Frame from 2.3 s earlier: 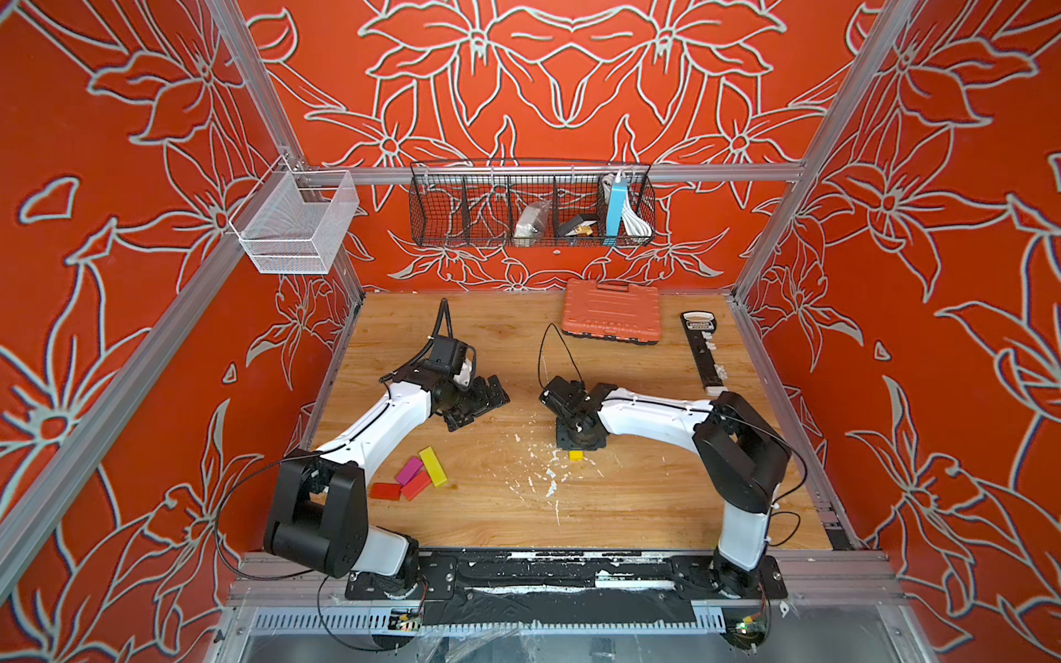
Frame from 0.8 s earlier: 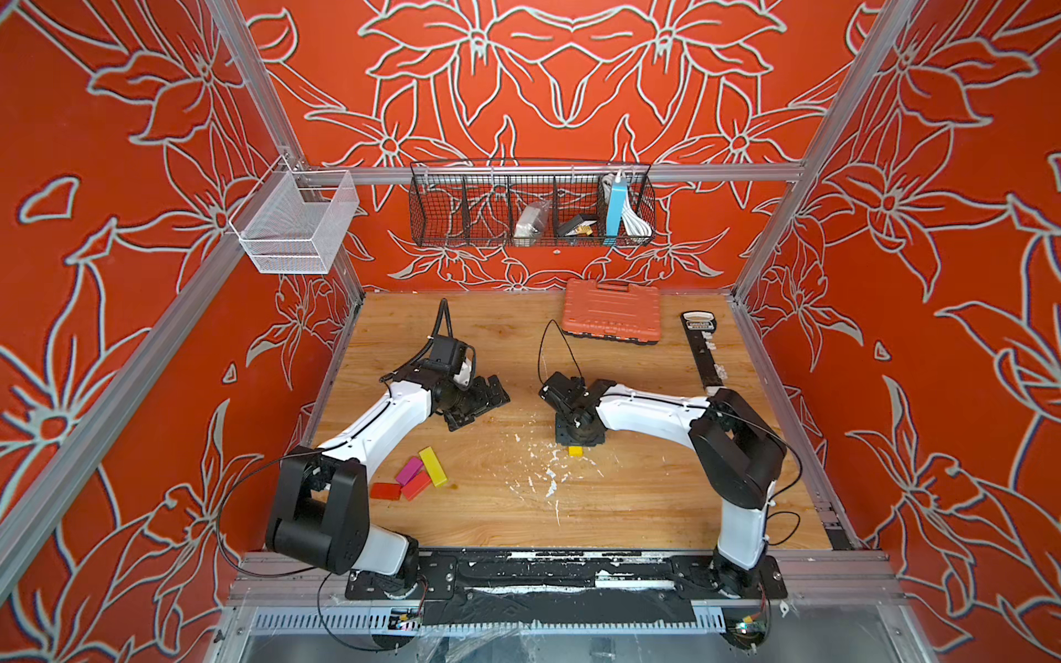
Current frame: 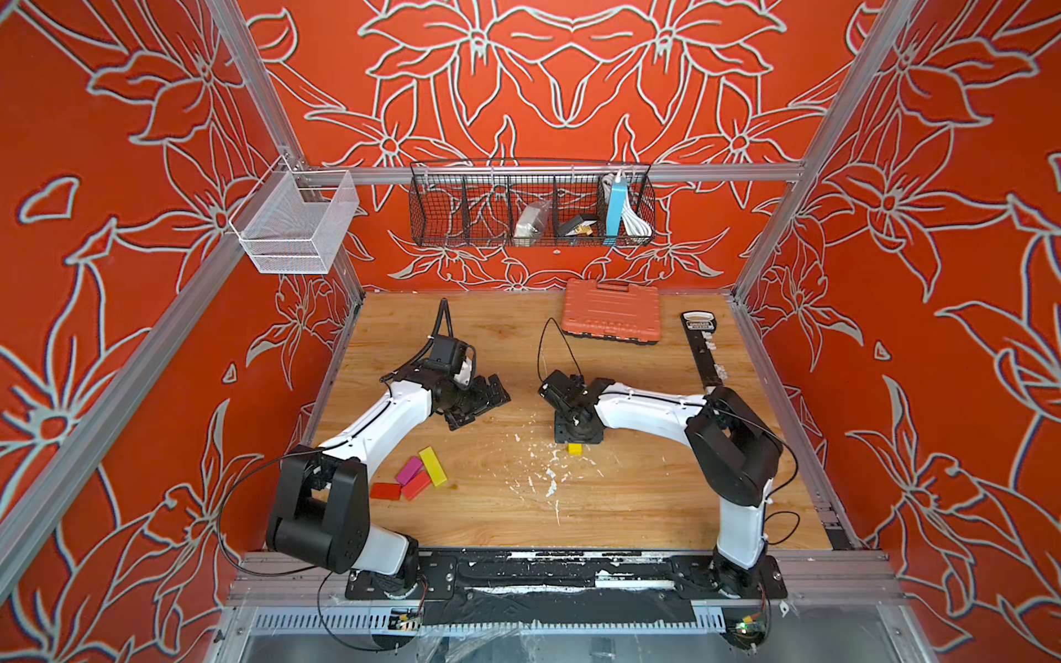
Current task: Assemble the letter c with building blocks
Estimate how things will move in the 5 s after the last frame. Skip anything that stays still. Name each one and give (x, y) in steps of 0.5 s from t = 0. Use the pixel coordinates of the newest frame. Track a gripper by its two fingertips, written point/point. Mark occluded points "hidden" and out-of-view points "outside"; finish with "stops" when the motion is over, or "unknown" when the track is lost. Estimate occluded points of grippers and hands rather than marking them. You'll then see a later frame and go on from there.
robot's left gripper: (476, 417)/(509, 399) (476, 416)/(509, 398) (476, 401)/(509, 382) (443, 413)/(475, 387) (440, 410)/(472, 386) (439, 405)/(470, 381) (437, 410)/(467, 386) (439, 414)/(467, 392) (444, 409)/(463, 395) (454, 420)/(476, 408) (515, 445)/(542, 441)
robot's right gripper: (563, 434)/(585, 434) (566, 425)/(599, 427) (593, 413)/(628, 421) (600, 408)/(634, 415) (600, 409)/(633, 416) (600, 410)/(634, 417) (600, 411)/(633, 418) (601, 410)/(635, 417) (602, 410)/(636, 417) (605, 413)/(639, 420) (623, 431)/(658, 439)

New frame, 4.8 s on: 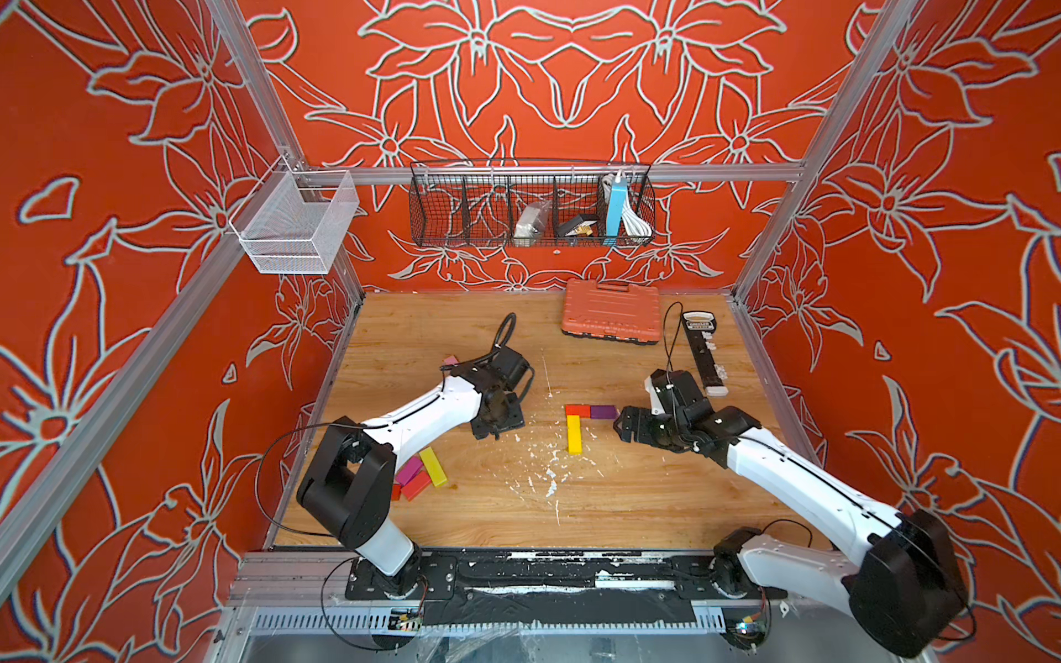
robot's left gripper: (490, 429)/(514, 422) (545, 464)/(572, 462) (566, 471)/(593, 470) (567, 473)/(597, 471) (557, 470)/(596, 467) (501, 430)/(540, 416) (480, 430)/(516, 413) stops
robot's right gripper: (615, 425)/(649, 432) (627, 437)/(662, 446) (632, 444)/(667, 453) (634, 444)/(670, 454) (634, 446)/(669, 456) (602, 449)/(637, 452) (568, 453)/(605, 452) (564, 464)/(602, 461) (563, 468)/(597, 465) stops

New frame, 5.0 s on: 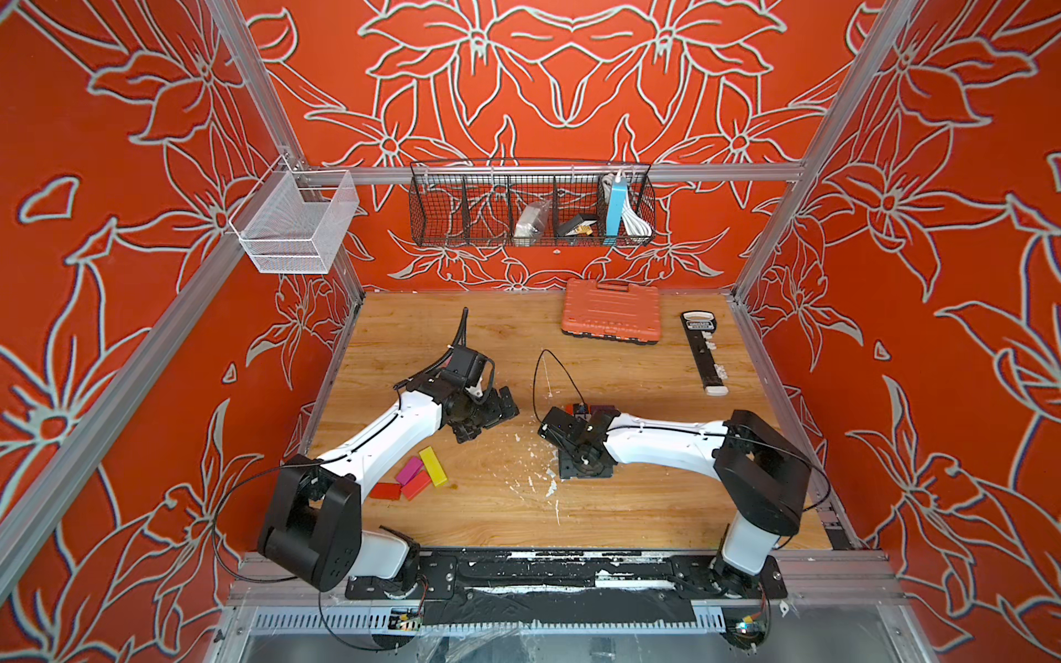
robot's left gripper: (482, 430)/(518, 412) (482, 430)/(518, 412) (482, 431)/(518, 413) (484, 430)/(519, 412) (484, 430)/(519, 412) (484, 430)/(519, 412) (484, 430)/(519, 412) (484, 430)/(519, 412) (461, 411)/(495, 390) (441, 381)/(475, 363) (447, 385)/(480, 370)
robot's right gripper: (568, 467)/(594, 466) (571, 466)/(596, 466) (571, 465)/(597, 465) (570, 461)/(595, 462) (570, 459)/(596, 460) (570, 459)/(595, 460) (570, 458)/(595, 459) (566, 458)/(599, 459) (562, 447)/(601, 449) (590, 433)/(629, 439) (608, 424)/(646, 432)

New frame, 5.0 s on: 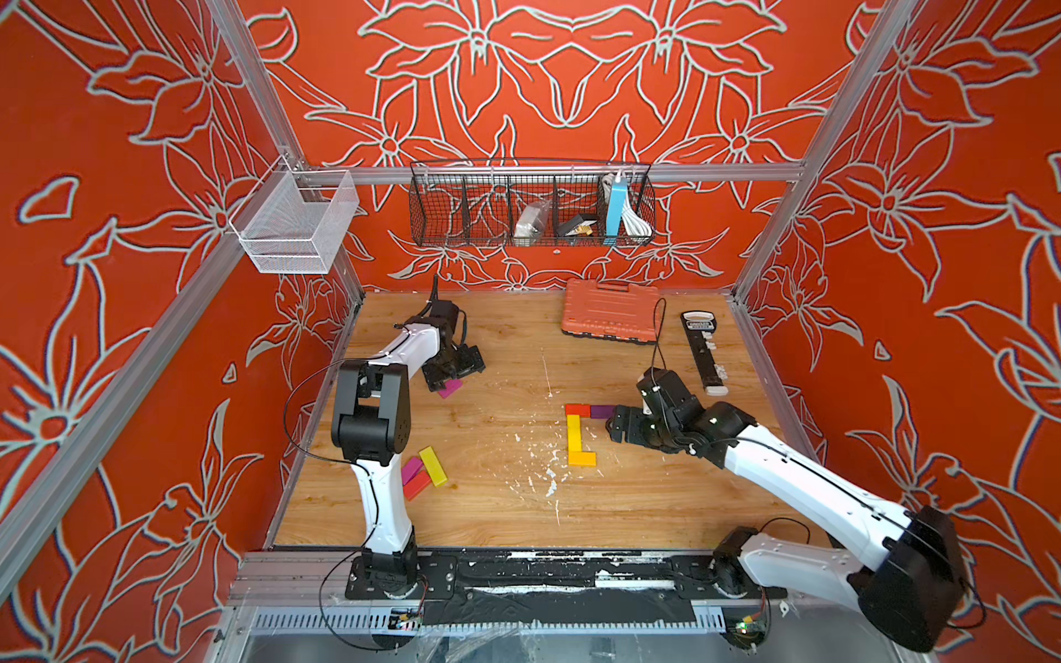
magenta block: (449, 386) (453, 393) (453, 393) (453, 393) (453, 393) (490, 377) hidden hidden (622, 458) stops
robot's left gripper: (448, 386)/(481, 371) (455, 392)/(490, 379) (436, 384)/(471, 378) (440, 394)/(466, 390) (449, 398)/(460, 396) (476, 384)/(487, 383) (597, 403)/(609, 409) (614, 448)/(626, 455) (616, 451)/(631, 459) (580, 417)/(610, 425) (521, 397)/(560, 395)
robot's right gripper: (608, 425)/(646, 432) (605, 427)/(642, 435) (603, 428)/(639, 435) (602, 429)/(638, 436) (603, 429)/(639, 437) (621, 415)/(655, 429) (669, 418)/(699, 445) (674, 432)/(705, 460) (674, 436)/(706, 464) (653, 443)/(686, 459) (630, 442)/(667, 444)

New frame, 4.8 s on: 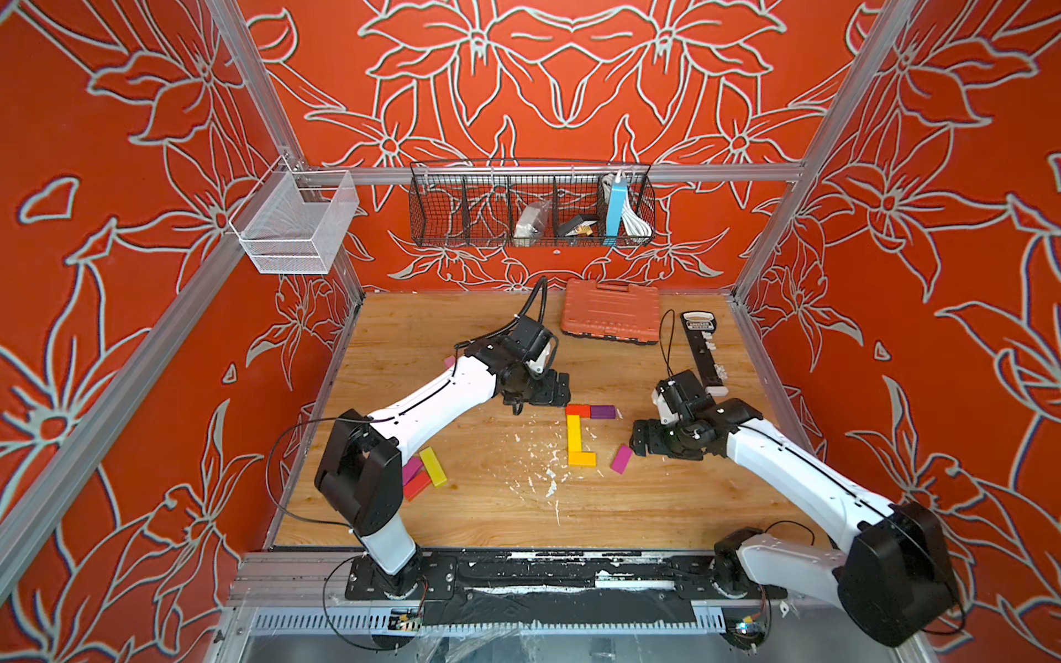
robot's left gripper: (532, 398)/(571, 399) (513, 398)/(552, 395) (508, 402)/(547, 398) (511, 401)/(549, 397) (510, 403)/(548, 398) (508, 402)/(546, 396) (508, 402)/(545, 395) (509, 405)/(546, 398) stops
robot's right gripper: (632, 444)/(670, 447) (623, 435)/(660, 435) (619, 444)/(655, 441) (627, 454)/(664, 452) (618, 446)/(656, 445) (608, 467)/(645, 460) (612, 468)/(641, 462) (612, 464)/(637, 462) (611, 460)/(636, 461) (607, 458)/(634, 459) (600, 451)/(638, 455)

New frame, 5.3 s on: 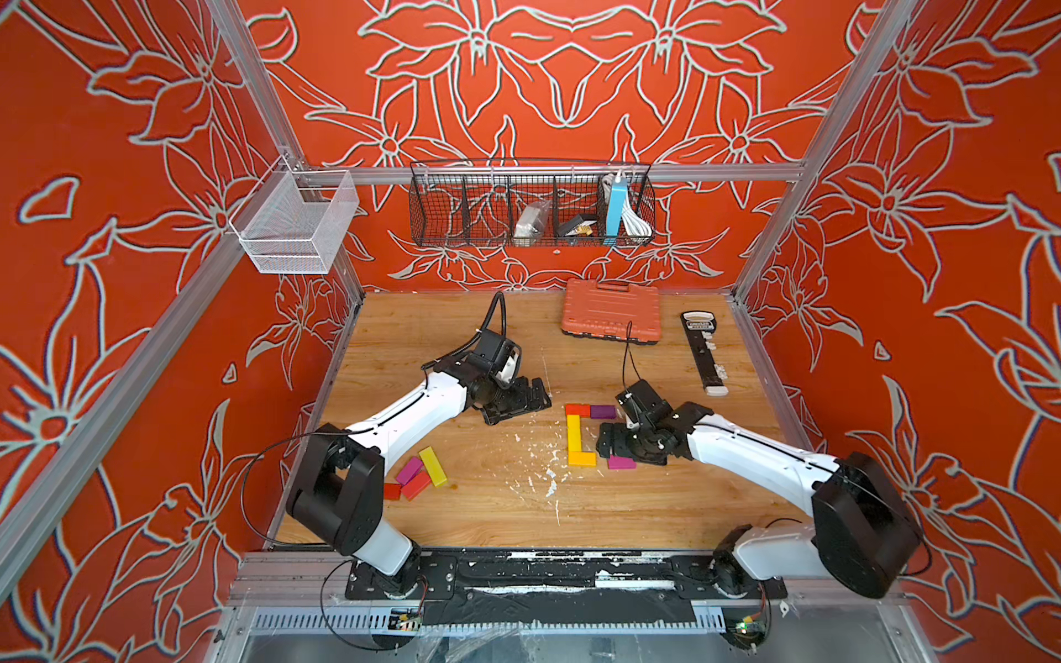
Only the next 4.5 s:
robot's right gripper: (598, 447)/(637, 452) (602, 451)/(639, 461) (597, 447)/(631, 458) (598, 451)/(632, 462) (596, 451)/(629, 463) (599, 452)/(632, 464) (597, 466)/(630, 476) (583, 465)/(616, 473) (581, 463)/(615, 471) (589, 432)/(623, 440)

